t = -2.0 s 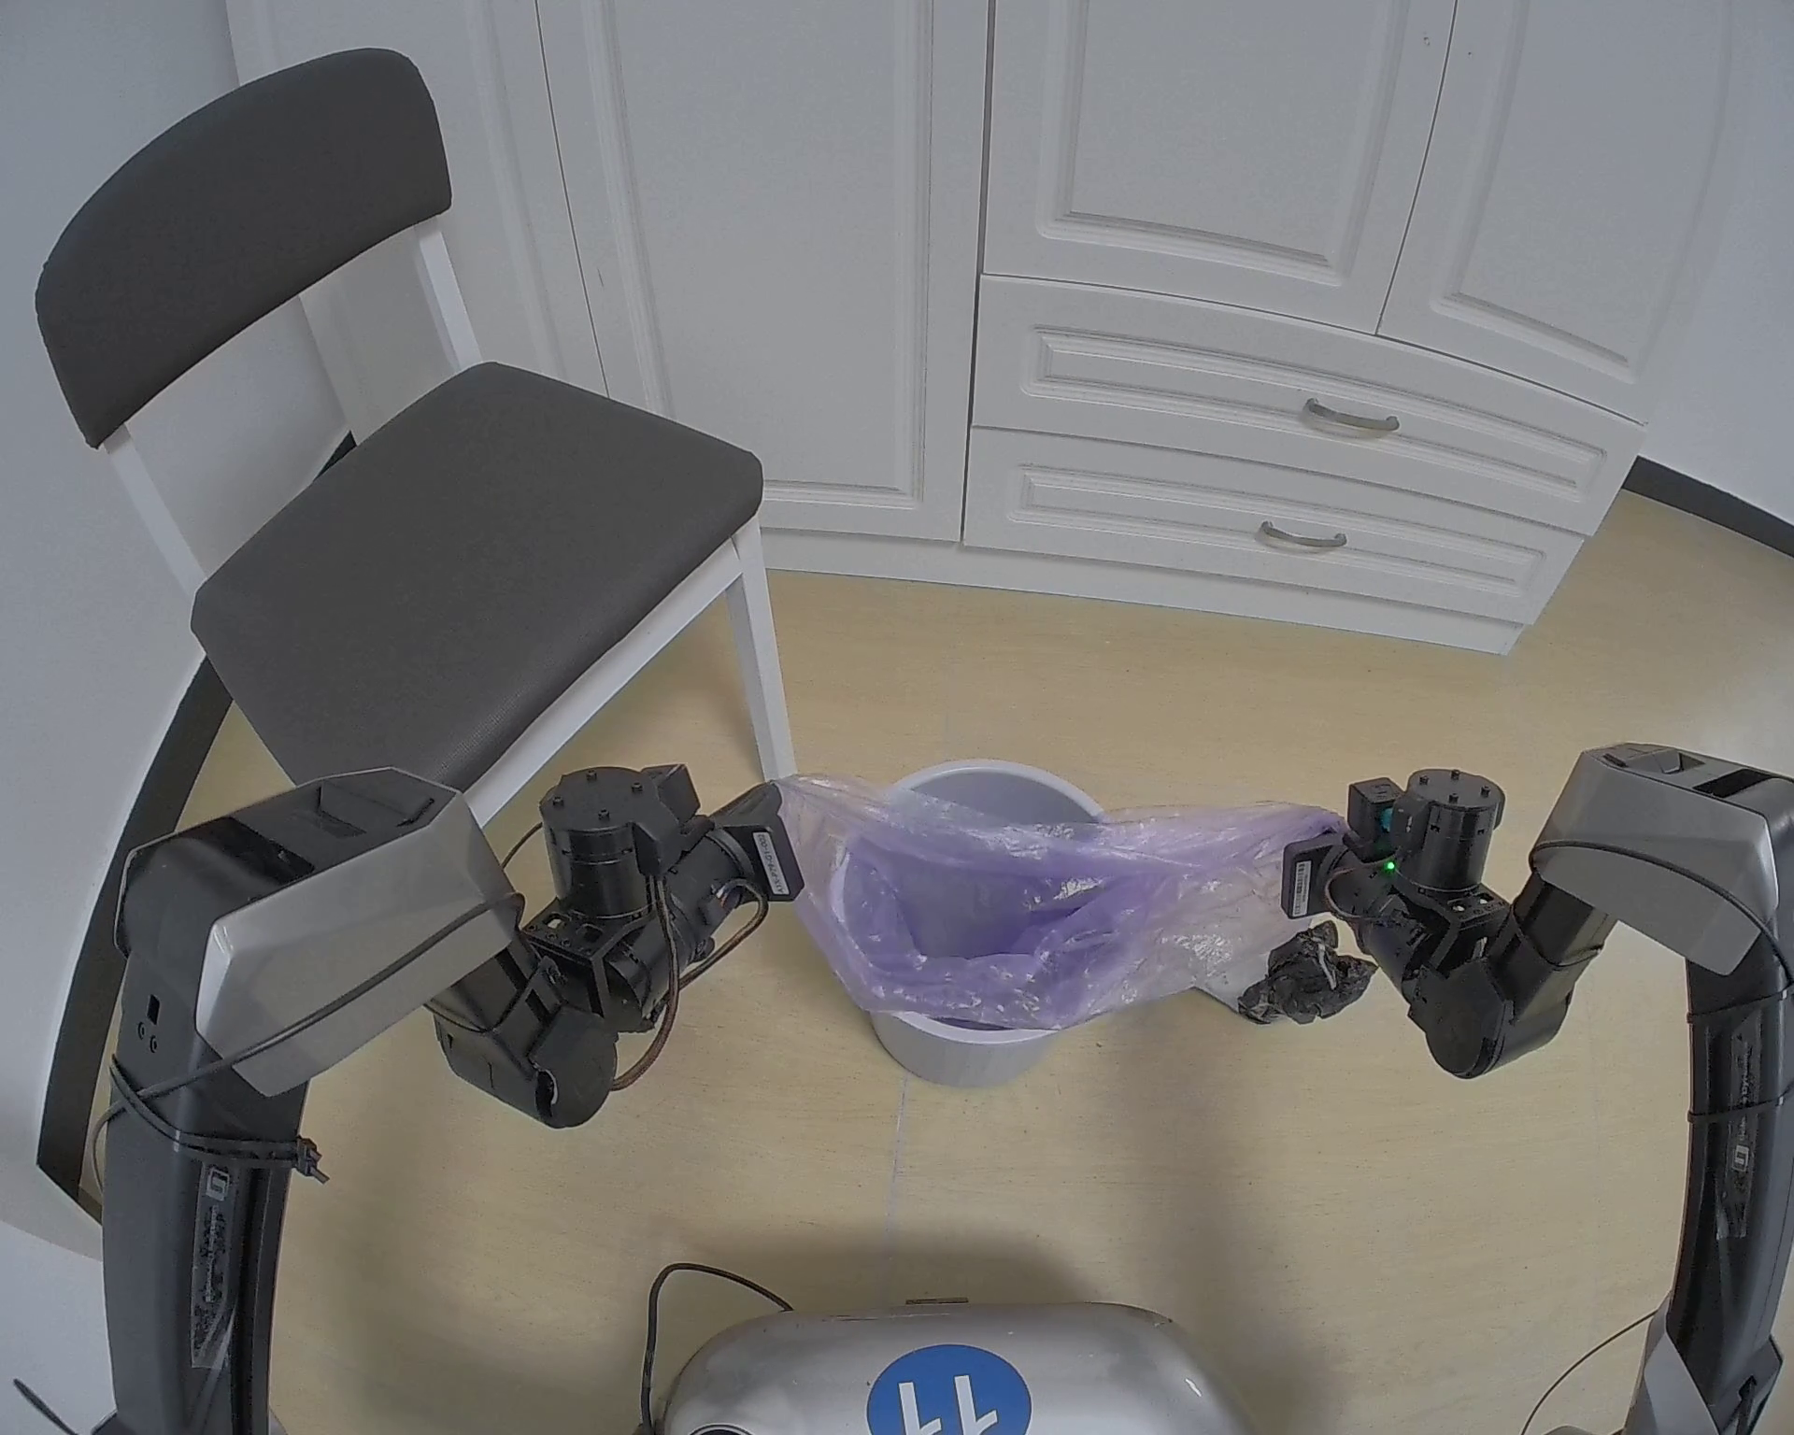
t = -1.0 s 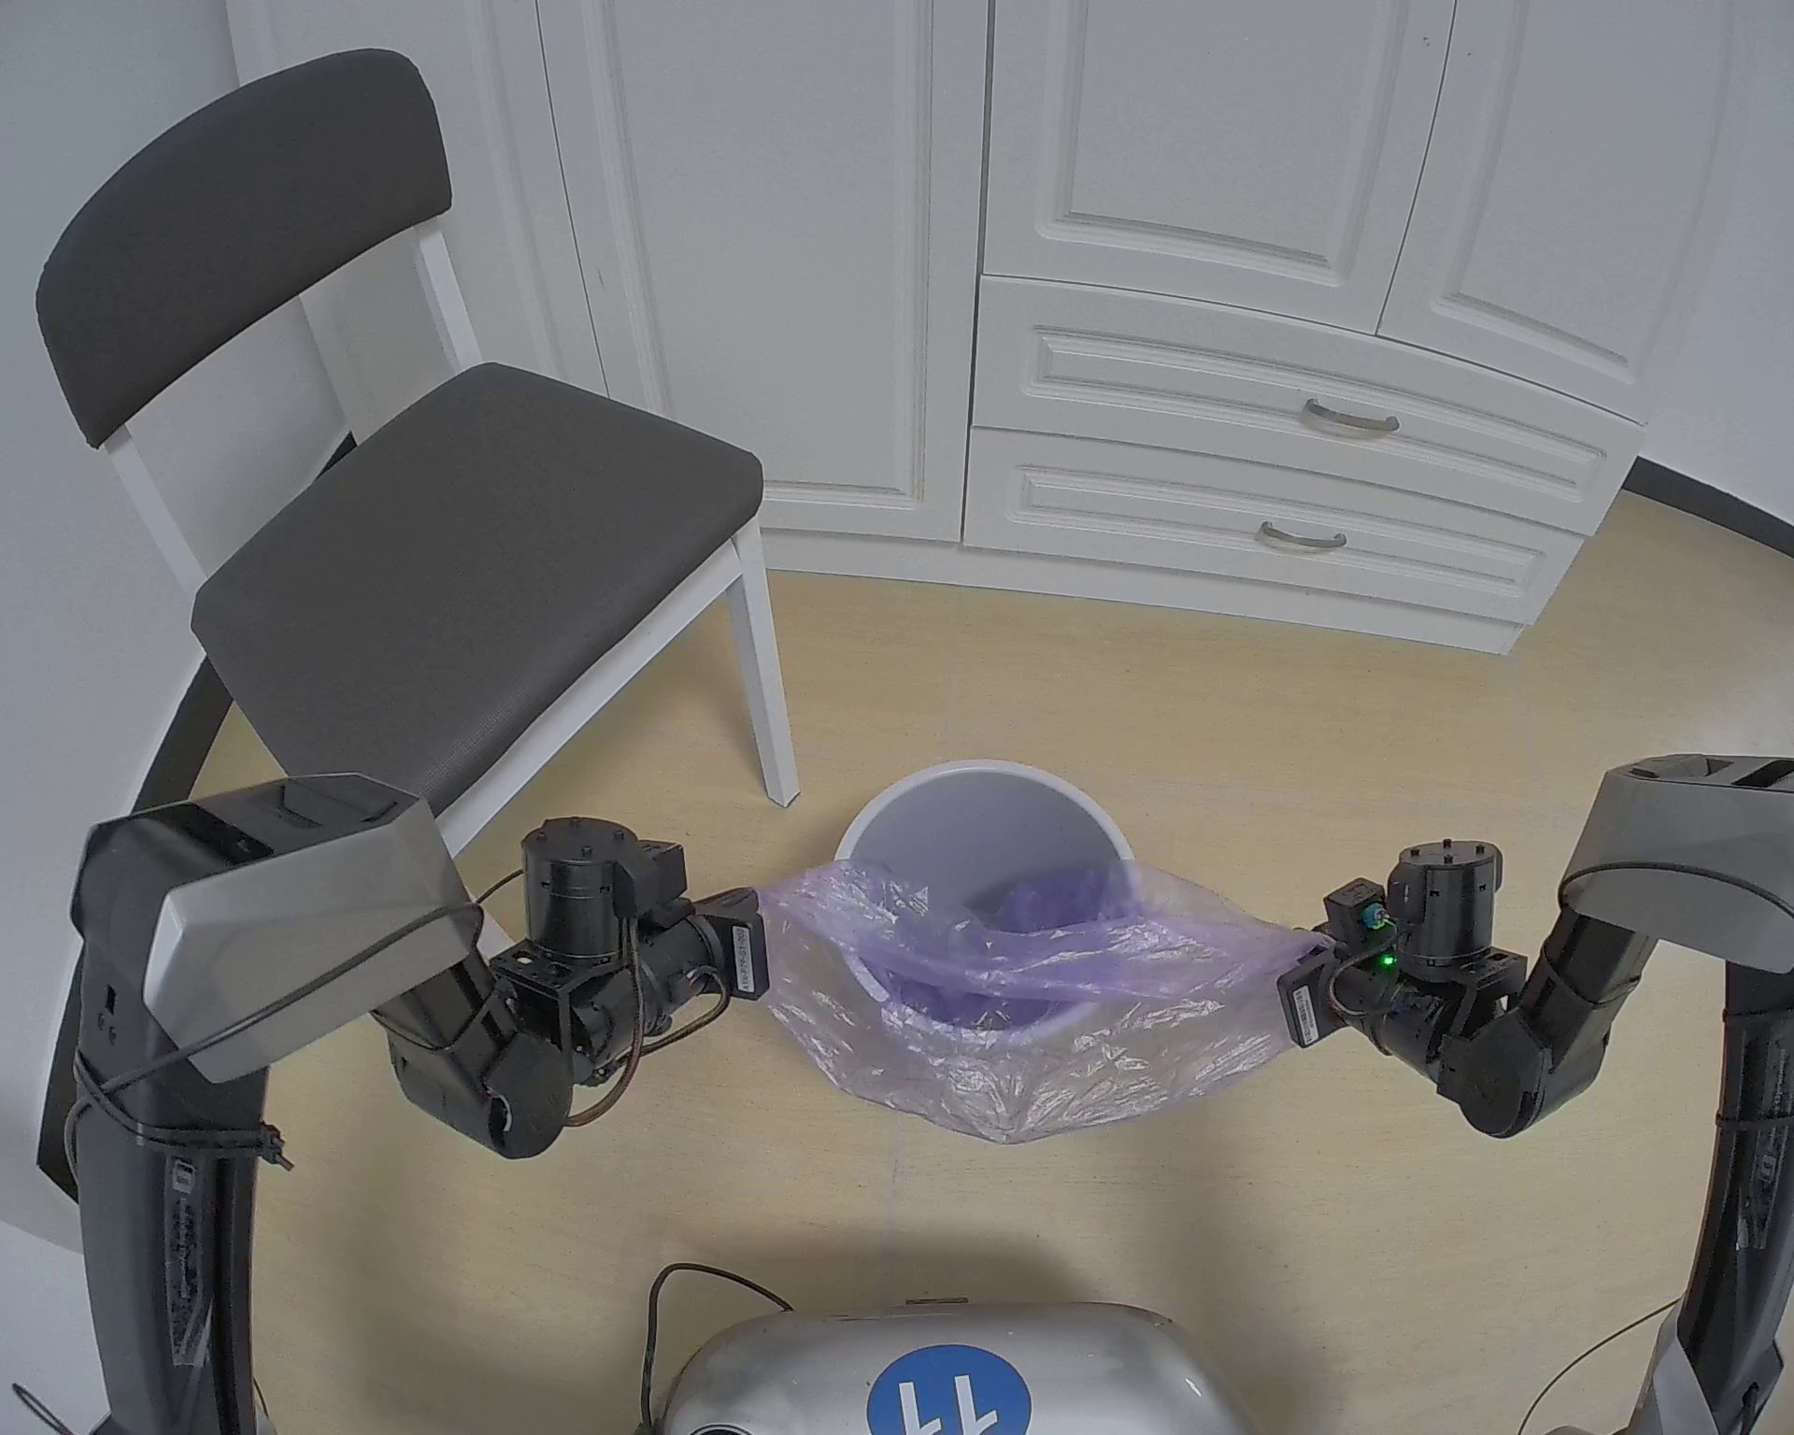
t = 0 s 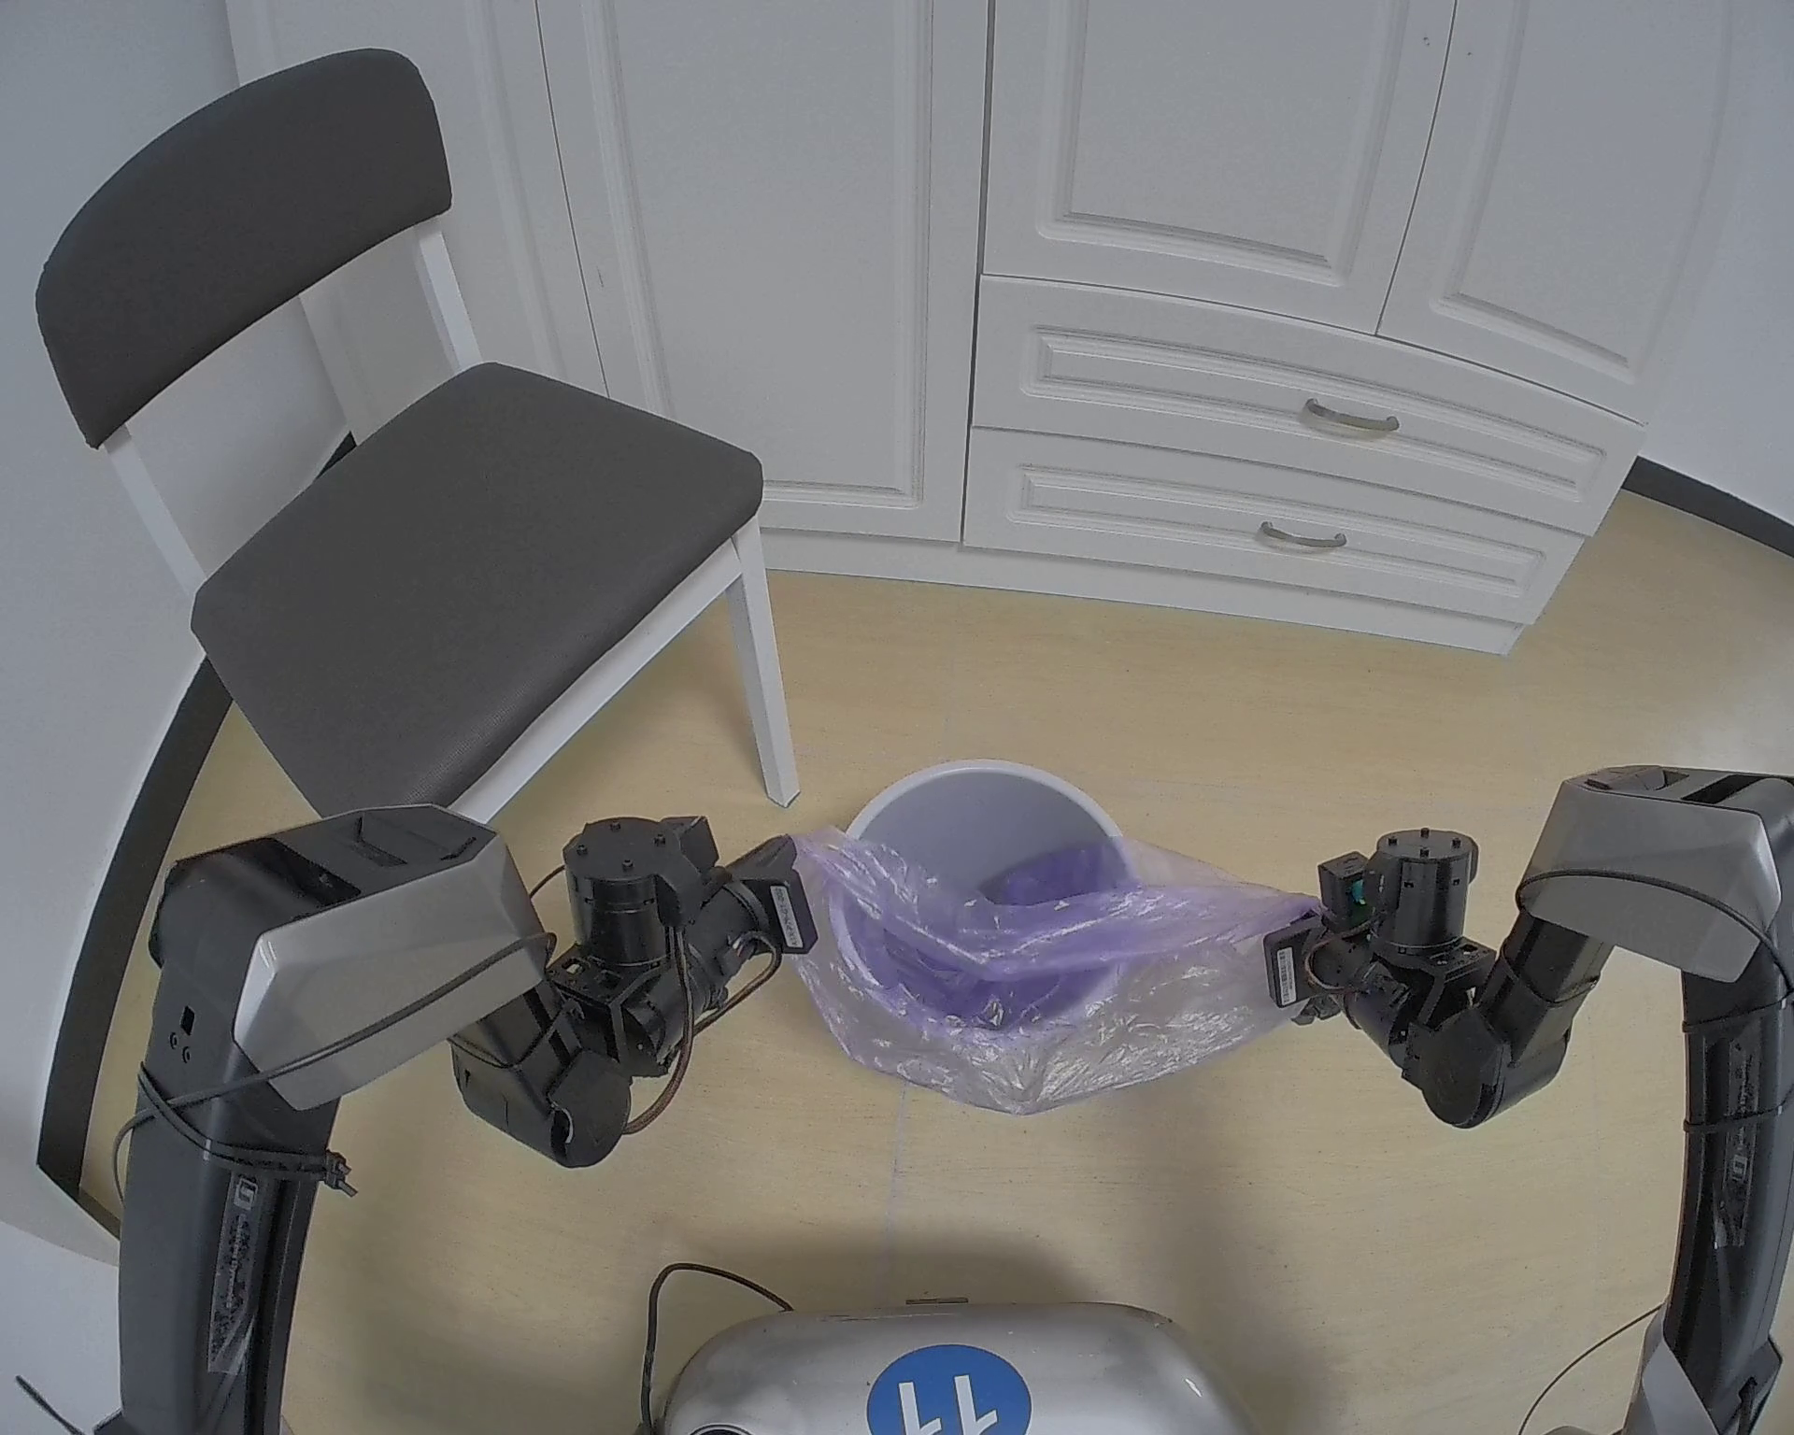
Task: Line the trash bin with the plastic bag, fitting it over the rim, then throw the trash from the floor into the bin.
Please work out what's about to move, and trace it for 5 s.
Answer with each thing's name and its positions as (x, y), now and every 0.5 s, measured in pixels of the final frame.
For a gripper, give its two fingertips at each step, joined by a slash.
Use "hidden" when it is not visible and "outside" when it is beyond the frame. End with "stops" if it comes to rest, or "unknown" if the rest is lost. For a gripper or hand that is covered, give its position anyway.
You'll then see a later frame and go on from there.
purple plastic bag: (1023, 967) (1023, 967) (1027, 937) (1026, 953) (1017, 968) (1014, 982) (1008, 987) (1004, 990) stops
robot's left gripper: (783, 848)/(790, 848) (787, 855)/(794, 855) (783, 819)/(790, 819) (783, 854)/(789, 854) (753, 879)/(759, 879) (763, 888)/(769, 888) (759, 880)/(766, 881) (730, 867)/(771, 869) (660, 900)/(778, 933) (649, 883)/(771, 919) (648, 873)/(770, 908)
robot's right gripper: (1293, 910)/(1299, 907) (1288, 877)/(1294, 875) (1316, 845)/(1322, 843) (1294, 888)/(1300, 887) (1286, 920)/(1292, 918) (1235, 945)/(1329, 906) (1249, 978)/(1323, 919) (1235, 925)/(1330, 882) (1086, 992)/(1210, 916) (992, 1020)/(1117, 948) (977, 987)/(1102, 928)

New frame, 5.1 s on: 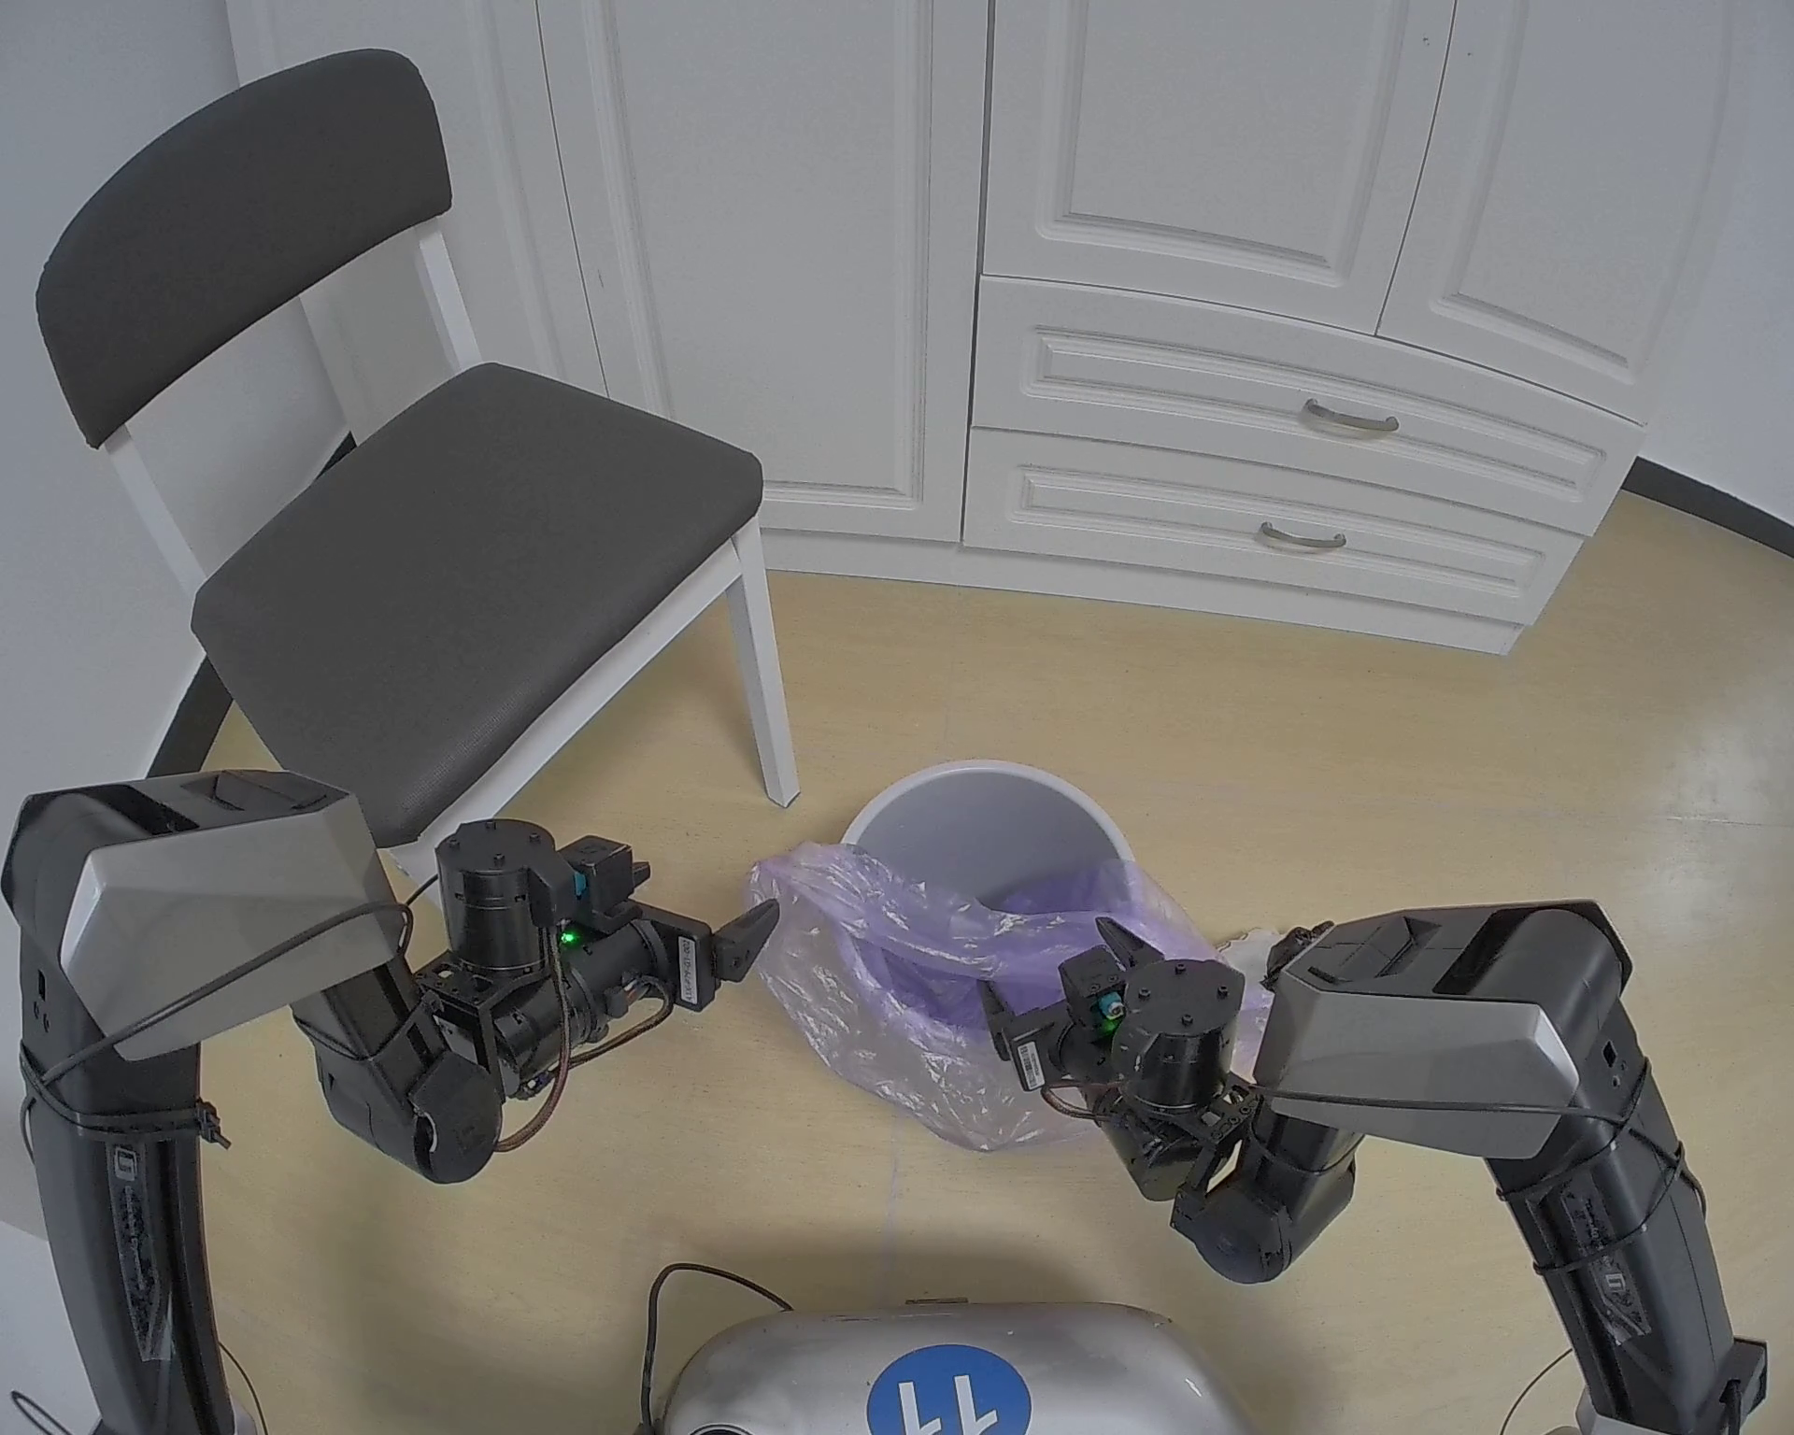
purple plastic bag: (990, 989) (987, 947) (985, 905) (985, 888) (986, 887) (987, 886) (987, 888) (990, 887) (991, 888) (990, 894) (990, 908)
robot's left gripper: (647, 871)/(770, 905) (641, 856)/(765, 890) (633, 833)/(759, 866) (631, 808)/(759, 840) (661, 832)/(790, 870) (682, 856)/(810, 897) (746, 853)/(874, 890) (753, 777)/(878, 797) (735, 764)/(854, 767) (729, 756)/(843, 752) (720, 786)/(830, 779)
robot's right gripper: (990, 974)/(1099, 926) (1021, 869)/(1028, 867) (969, 698)/(975, 696) (1018, 676)/(1024, 675) (965, 683)/(1091, 660) (997, 818)/(1119, 772) (1114, 861)/(1237, 830) (1126, 814)/(1242, 801) (1131, 742)/(1239, 756) (1131, 757)/(1230, 781) (1135, 770)/(1232, 795)

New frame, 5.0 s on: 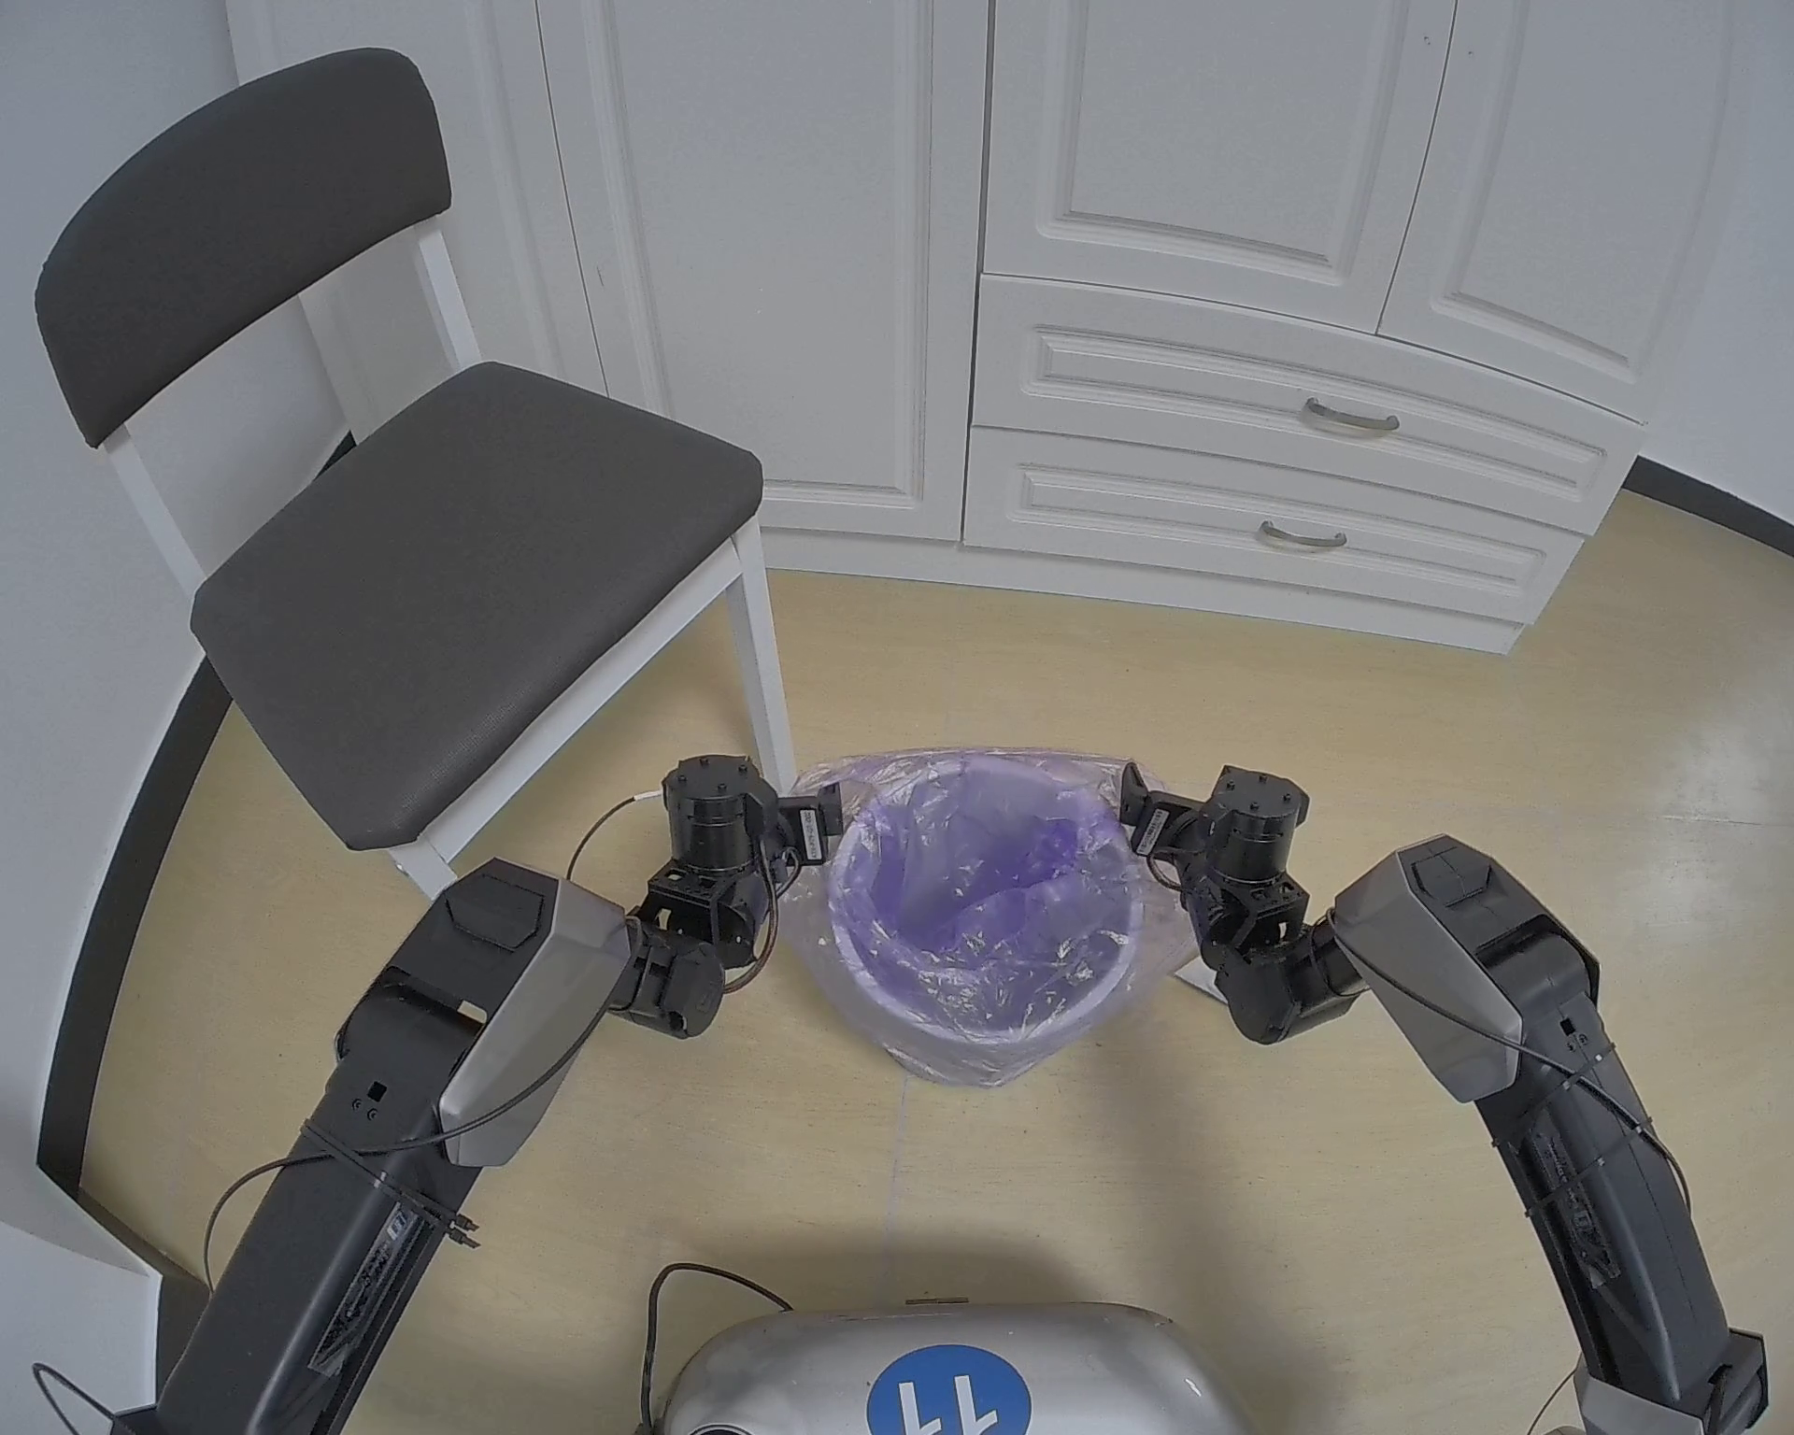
robot's left gripper: (720, 786)/(830, 779) (719, 808)/(828, 802) (713, 846)/(820, 835) (697, 829)/(805, 809) (662, 885)/(778, 869) (653, 903)/(775, 909) (652, 912)/(774, 927) (665, 930)/(784, 946) (674, 942)/(790, 958) (704, 900)/(817, 913) (710, 897)/(817, 911)
robot's right gripper: (1135, 770)/(1232, 795) (1138, 784)/(1235, 809) (1141, 783)/(1237, 809) (1159, 755)/(1259, 781) (1193, 842)/(1300, 846) (1174, 912)/(1276, 913) (1164, 927)/(1262, 936) (1181, 913)/(1278, 928) (1182, 926)/(1288, 932) (1161, 874)/(1276, 872) (1152, 875)/(1268, 871)

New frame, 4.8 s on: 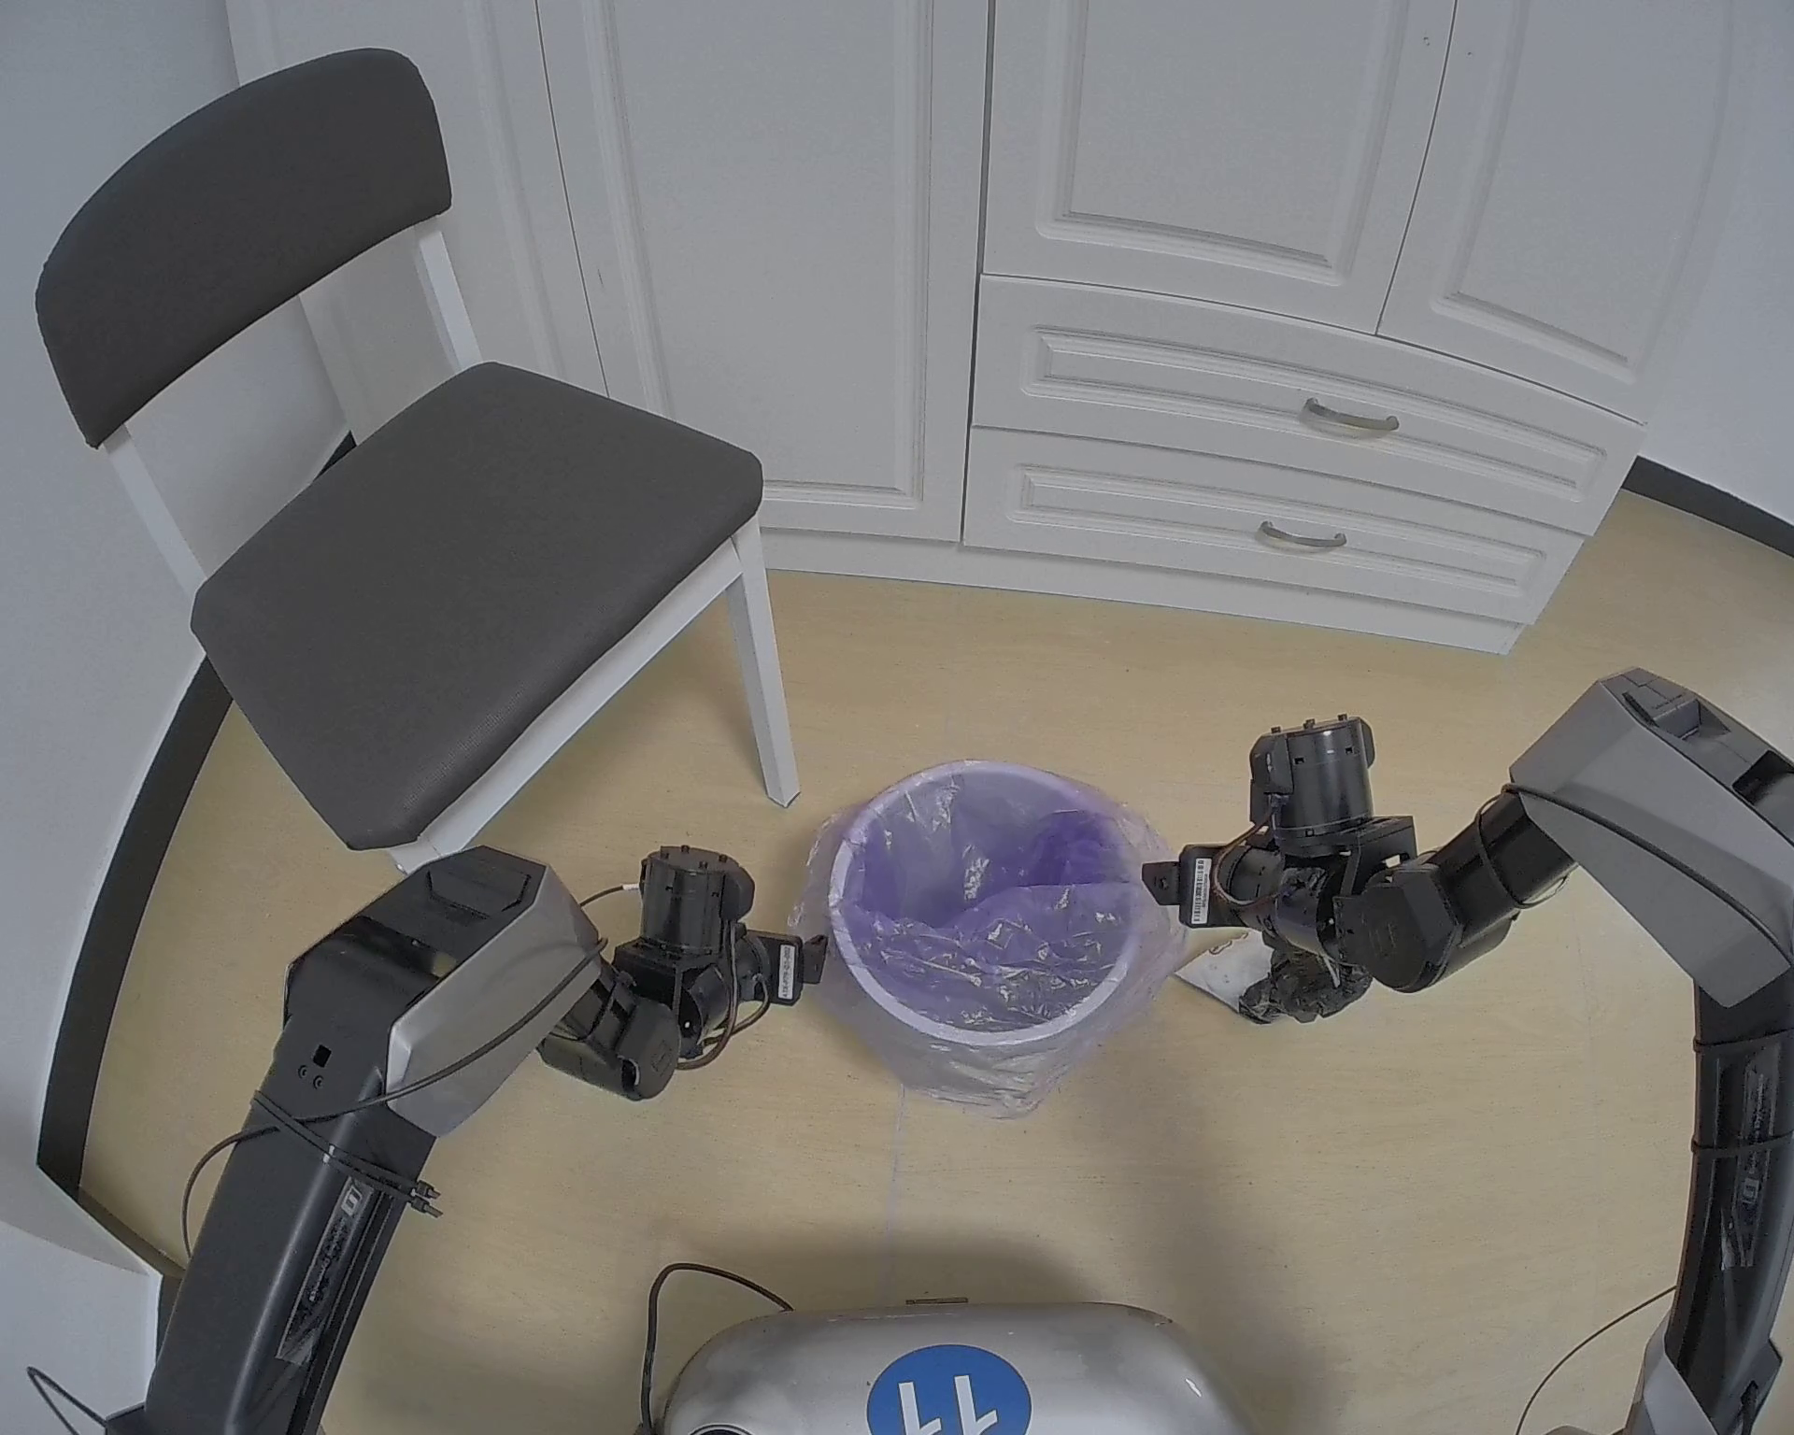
robot's left gripper: (712, 923)/(819, 937) (698, 923)/(802, 939) (684, 909)/(789, 925) (643, 945)/(755, 964) (751, 849)/(870, 899) (903, 821)/(1008, 894) (932, 848)/(1026, 920) (966, 890)/(1011, 925) (965, 929)/(970, 933) (993, 975)/(999, 980) (994, 1044)/(999, 1049)
robot's right gripper: (1154, 872)/(1271, 869) (1139, 891)/(1257, 884) (1124, 901)/(1244, 891) (1120, 892)/(1243, 871) (1222, 874)/(1351, 791) (1269, 951)/(1389, 832) (1260, 946)/(1376, 832) (1263, 941)/(1379, 829) (1265, 940)/(1381, 829) (1256, 953)/(1370, 843) (1252, 966)/(1363, 856)

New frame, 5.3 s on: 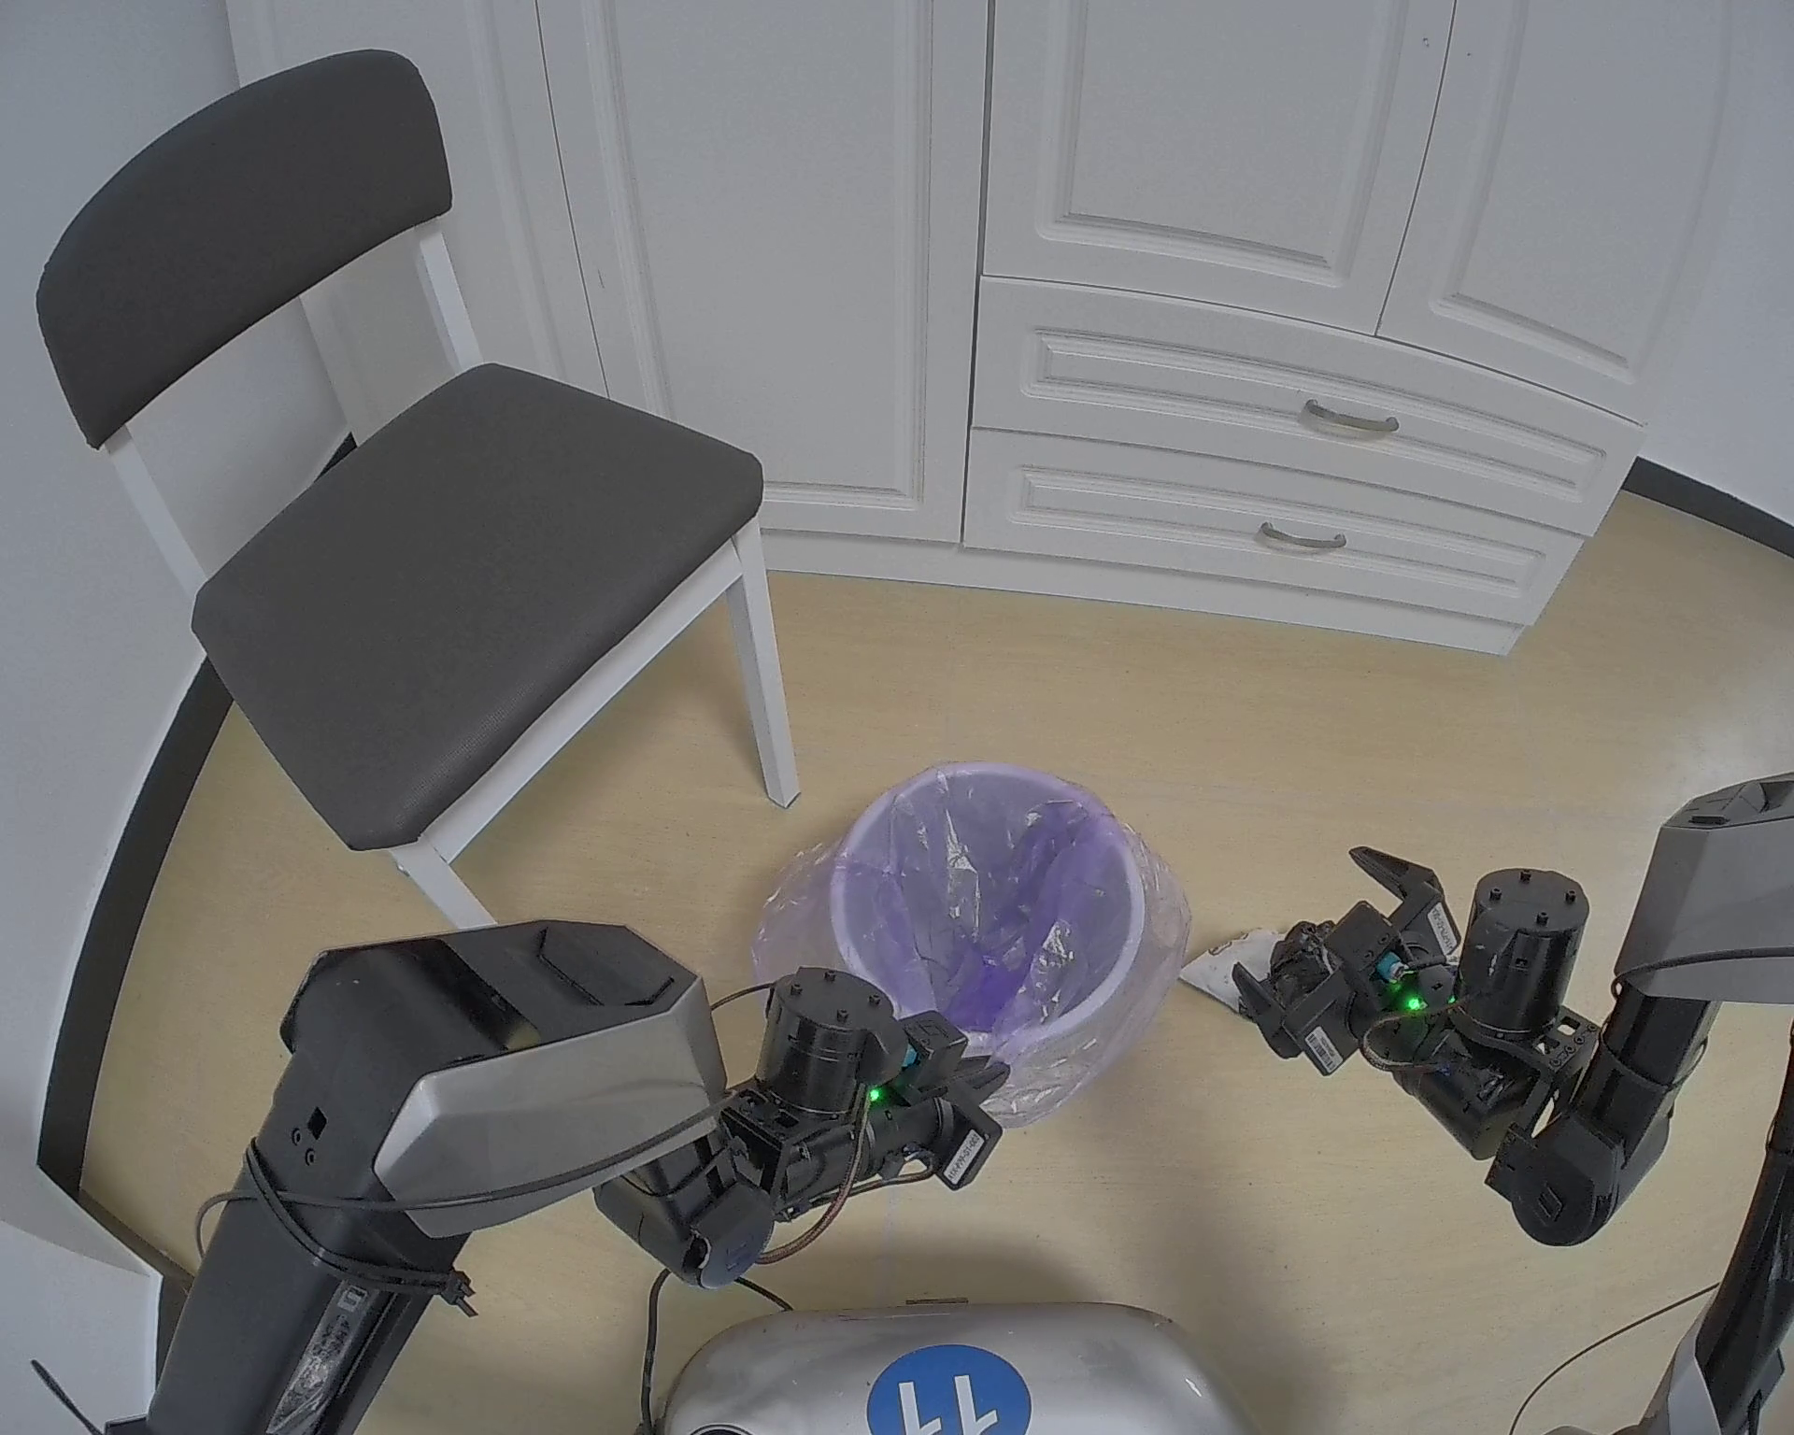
robot's left gripper: (997, 1064)/(1002, 1069) (947, 1027)/(1046, 1110) (886, 1021)/(1008, 1103) (744, 904)/(874, 949) (665, 844)/(795, 875) (652, 842)/(784, 871) (654, 846)/(786, 876) (652, 853)/(784, 882) (652, 858)/(783, 889) stops
robot's right gripper: (1244, 968)/(1354, 859) (1236, 971)/(1345, 864) (1188, 941)/(1312, 851) (1069, 883)/(1207, 858) (1019, 896)/(1156, 890) (1012, 874)/(1145, 857) (1058, 929)/(1184, 908) (1122, 946)/(1251, 935) (1152, 952)/(1279, 953) (1161, 986)/(1285, 985) (1141, 1006)/(1262, 1006)

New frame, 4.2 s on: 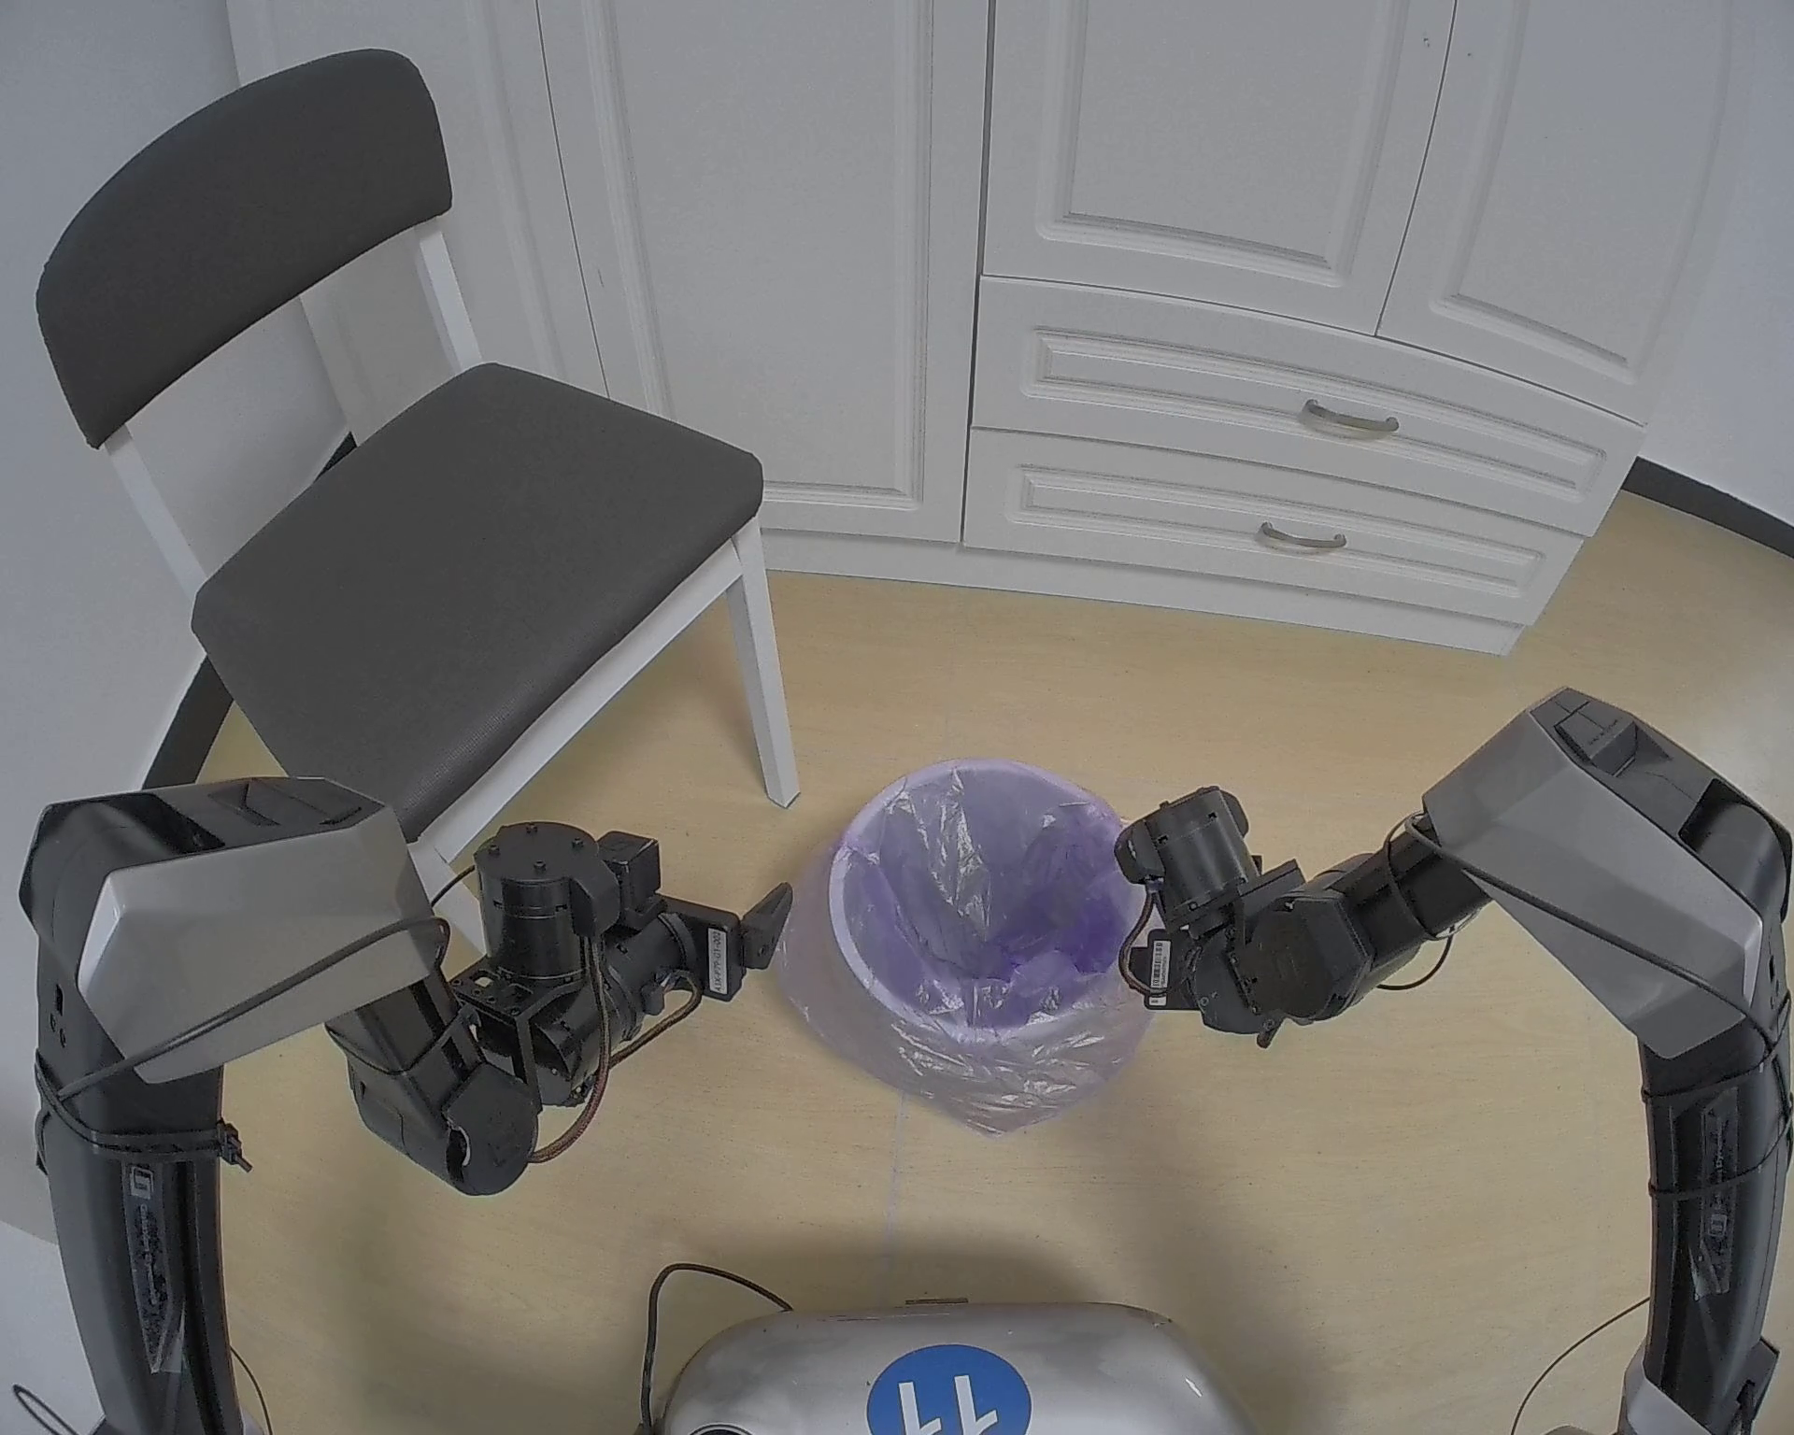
robot's left gripper: (651, 859)/(782, 890) (655, 867)/(787, 899) (659, 869)/(790, 901) (691, 879)/(822, 915) (769, 829)/(904, 873) (806, 804)/(944, 848) (842, 842)/(974, 893) (838, 867)/(958, 929) (787, 911)/(908, 979) (683, 920)/(811, 981) (670, 911)/(792, 957)
robot's right gripper: (1162, 964)/(1288, 964) (1158, 1001)/(1281, 999) (1138, 1011)/(1258, 1011) (1172, 988)/(1304, 974) (1193, 938)/(1323, 921) (1150, 987)/(1264, 972) (1143, 1002)/(1255, 989) (1145, 982)/(1267, 960) (1154, 964)/(1279, 941) (1152, 975)/(1276, 949) (1158, 980)/(1281, 954)

